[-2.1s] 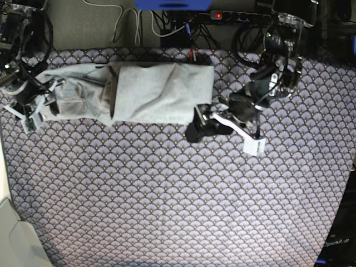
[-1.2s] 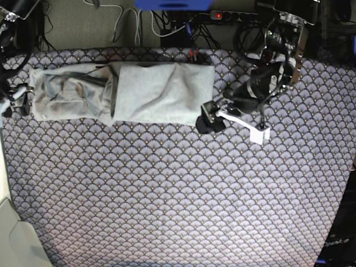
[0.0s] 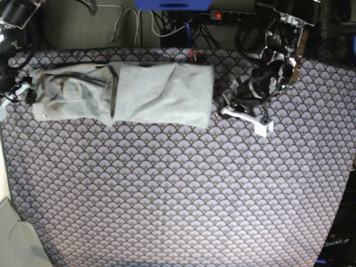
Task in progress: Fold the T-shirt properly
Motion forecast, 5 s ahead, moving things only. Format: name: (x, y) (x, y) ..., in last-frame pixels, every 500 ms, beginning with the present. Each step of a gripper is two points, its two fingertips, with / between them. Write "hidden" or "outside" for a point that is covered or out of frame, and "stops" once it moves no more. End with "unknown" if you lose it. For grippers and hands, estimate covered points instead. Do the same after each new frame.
grey T-shirt with black lettering: (125, 93) (125, 93) (125, 93) (125, 93) (125, 93) (125, 93) (125, 93) (127, 94) (134, 94) (141, 94) (149, 95)
robot's left gripper: (219, 116)/(219, 116) (217, 111)/(217, 111) (217, 111)/(217, 111) (217, 110)/(217, 110) (218, 110)/(218, 110) (218, 110)/(218, 110) (231, 114)/(231, 114) (259, 107)/(258, 107) (292, 104)/(292, 104) (313, 98)/(313, 98) (313, 98)/(313, 98)
robot's right gripper: (33, 101)/(20, 100) (34, 95)/(20, 94) (33, 103)/(19, 102) (39, 102)/(24, 101) (40, 109)/(25, 108) (42, 101)/(27, 99) (45, 97)/(41, 97) (42, 95)/(40, 95) (55, 99)/(53, 99) (79, 108)/(77, 108) (90, 114)/(88, 115)

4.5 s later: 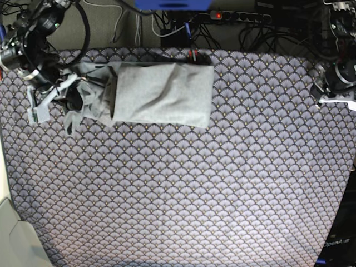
grey T-shirt with black lettering: (141, 94) (149, 95) (157, 97) (165, 98) (169, 96) (172, 95) (170, 95) (170, 95) (170, 95) (161, 104) (151, 114)
robot's left gripper: (313, 98)/(313, 98) (313, 98)/(313, 98) (313, 99)/(313, 99) (313, 98)/(313, 98) (314, 98)/(313, 98) (314, 98)/(314, 98) (312, 98)/(312, 99) (268, 100)/(268, 100) (218, 60)/(218, 60) (205, 77)/(205, 77) (191, 110)/(191, 110)
robot's right gripper: (79, 108)/(77, 108) (90, 114)/(88, 115) (125, 112)/(123, 113) (169, 111)/(167, 113) (200, 104)/(198, 105) (216, 100)/(205, 108) (204, 110)/(190, 123) (120, 111)/(114, 115) (72, 101)/(72, 101) (74, 98)/(73, 98) (89, 96)/(88, 97)

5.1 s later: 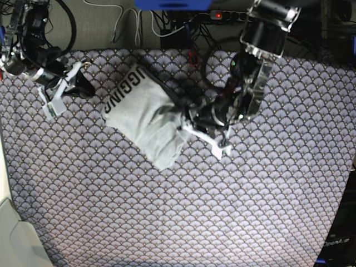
grey T-shirt with black lettering: (149, 116) (152, 116) (154, 116) (154, 116) (154, 117) (151, 120) (152, 123) (152, 123) (152, 123) (151, 122) (149, 125)
robot's left gripper: (191, 125)/(191, 125) (267, 141)/(267, 141) (277, 118)/(277, 118) (268, 112)/(268, 112) (209, 120)/(209, 120) (185, 136)/(185, 136) (184, 151)/(184, 151) (250, 123)/(250, 123) (275, 93)/(275, 93) (281, 89)/(281, 89) (286, 90)/(286, 90)
robot's right gripper: (92, 95)/(91, 95) (109, 102)/(108, 102) (140, 107)/(139, 107) (136, 121)/(135, 122) (104, 120)/(103, 120) (114, 94)/(114, 94) (121, 77)/(120, 77) (120, 95)/(119, 96) (157, 98)/(156, 99) (152, 94)/(152, 95) (144, 97)/(143, 98)

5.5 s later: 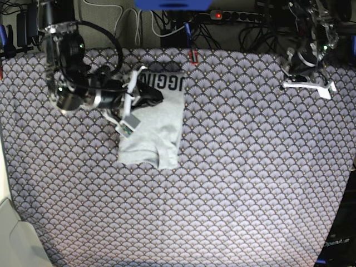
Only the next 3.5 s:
robot's left gripper: (288, 87)/(288, 87) (288, 77)/(288, 78) (292, 74)/(292, 74) (301, 65)/(301, 66) (267, 1)/(267, 1) outside (253, 2)/(253, 2) (252, 4)/(252, 4)
robot's right gripper: (160, 98)/(160, 99) (162, 128)/(161, 129) (178, 119)/(177, 120) (134, 90)/(133, 91) (89, 18)/(88, 19) outside (97, 6)/(96, 6) (108, 2)/(107, 2)

